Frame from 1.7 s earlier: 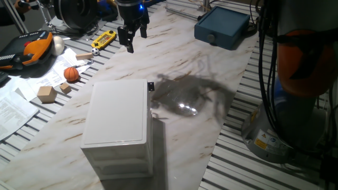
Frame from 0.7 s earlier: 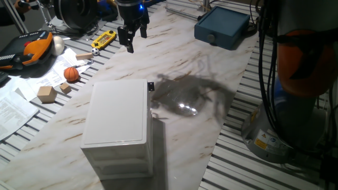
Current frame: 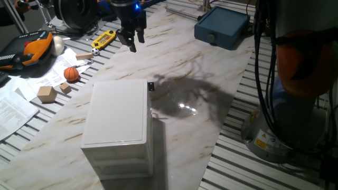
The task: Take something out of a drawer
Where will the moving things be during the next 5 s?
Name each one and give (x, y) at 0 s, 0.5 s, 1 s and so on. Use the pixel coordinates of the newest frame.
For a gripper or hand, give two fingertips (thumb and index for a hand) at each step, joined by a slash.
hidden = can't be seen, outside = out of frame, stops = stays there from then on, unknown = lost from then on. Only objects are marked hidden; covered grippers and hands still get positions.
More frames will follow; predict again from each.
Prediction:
human hand: (25, 4)/(29, 7) (24, 5)/(28, 8) (22, 6)/(26, 9) (18, 9)/(21, 12) (12, 13)/(14, 16) (7, 16)/(9, 19) (7, 17)/(9, 20) (18, 7)/(21, 10) (21, 6)/(24, 9) (25, 3)/(29, 5) (26, 1)/(30, 2)
gripper: (133, 50)/(141, 41) (134, 49)/(137, 46) (134, 49)/(134, 49) (129, 53)/(129, 53) (126, 61)/(126, 61) (124, 69)/(124, 69) (123, 72)/(123, 72) stops

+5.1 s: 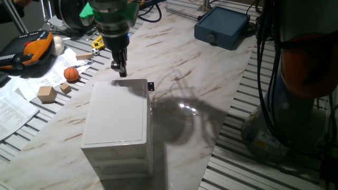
gripper: (123, 74)/(123, 74) (122, 74)/(122, 74) (119, 77)/(119, 77) (119, 79)/(119, 78) (119, 81)/(120, 76) (120, 80)/(120, 78) (119, 82)/(121, 77) (120, 81)/(120, 79) (120, 81)/(120, 79) (120, 78)/(120, 77) (118, 77)/(119, 76)

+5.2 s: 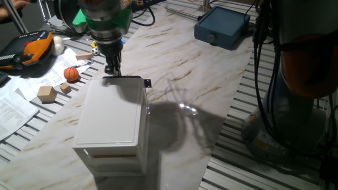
translucent drawer with black handle: (114, 116) (111, 116) (111, 117) (111, 115) (111, 114) (111, 113) (112, 111) (112, 108) (113, 105) (113, 103) (114, 101)
gripper: (117, 76)/(117, 75) (115, 76)/(116, 75) (116, 77)/(116, 76) (116, 77)/(117, 75) (117, 77)/(118, 75) (117, 75)/(118, 74) (118, 73)/(118, 72) (118, 72)/(119, 71) (119, 69)/(119, 68) (120, 68)/(120, 66) (120, 66)/(121, 65)

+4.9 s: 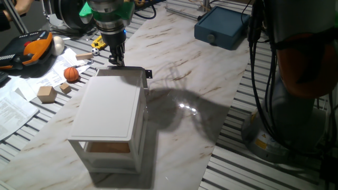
translucent drawer with black handle: (114, 102) (114, 100) (115, 98) (115, 98) (115, 98) (115, 98) (115, 98) (115, 98) (115, 96) (116, 94) (117, 92)
gripper: (120, 67)/(121, 66) (121, 65)/(121, 64) (122, 64)/(122, 62) (122, 64)/(122, 63) (122, 64)/(122, 62) (122, 64)/(122, 63) (122, 64)/(122, 62) (122, 63)/(122, 62) (122, 62)/(123, 61) (123, 60)/(124, 59) (124, 58)/(125, 57)

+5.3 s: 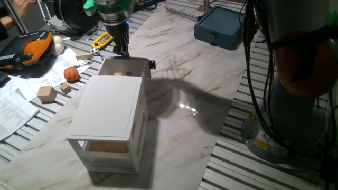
human hand: (25, 4)/(29, 7) (24, 5)/(28, 8) (23, 6)/(26, 9) (22, 6)/(26, 9) (20, 5)/(24, 8) (18, 4)/(21, 6) (16, 3)/(20, 5) outside outside outside (22, 0)/(26, 3)
gripper: (125, 57)/(126, 56) (126, 56)/(127, 54) (127, 54)/(127, 52) (128, 52)/(128, 51) (125, 54)/(129, 47) (121, 48)/(127, 38) (118, 41)/(126, 34) (119, 44)/(122, 42) (124, 48)/(124, 48) (128, 58)/(128, 58) (119, 54)/(119, 54)

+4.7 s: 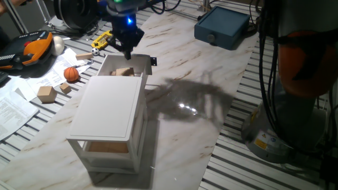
human hand: outside (22, 1)/(26, 3) (21, 3)/(27, 5) (23, 4)/(29, 6) (24, 4)/(31, 5) (26, 4)/(34, 5) (26, 4)/(34, 6) (26, 5)/(34, 7) (26, 6)/(34, 8) (26, 6)/(34, 8) (24, 5)/(32, 7)
gripper: (128, 58)/(128, 58) (119, 54)/(119, 54) (119, 59)/(120, 59) (114, 62)/(126, 61) (110, 64)/(131, 61) (112, 69)/(137, 66) (112, 71)/(136, 67) (110, 73)/(135, 69) (113, 76)/(132, 73) (114, 78)/(132, 75) (114, 76)/(130, 72)

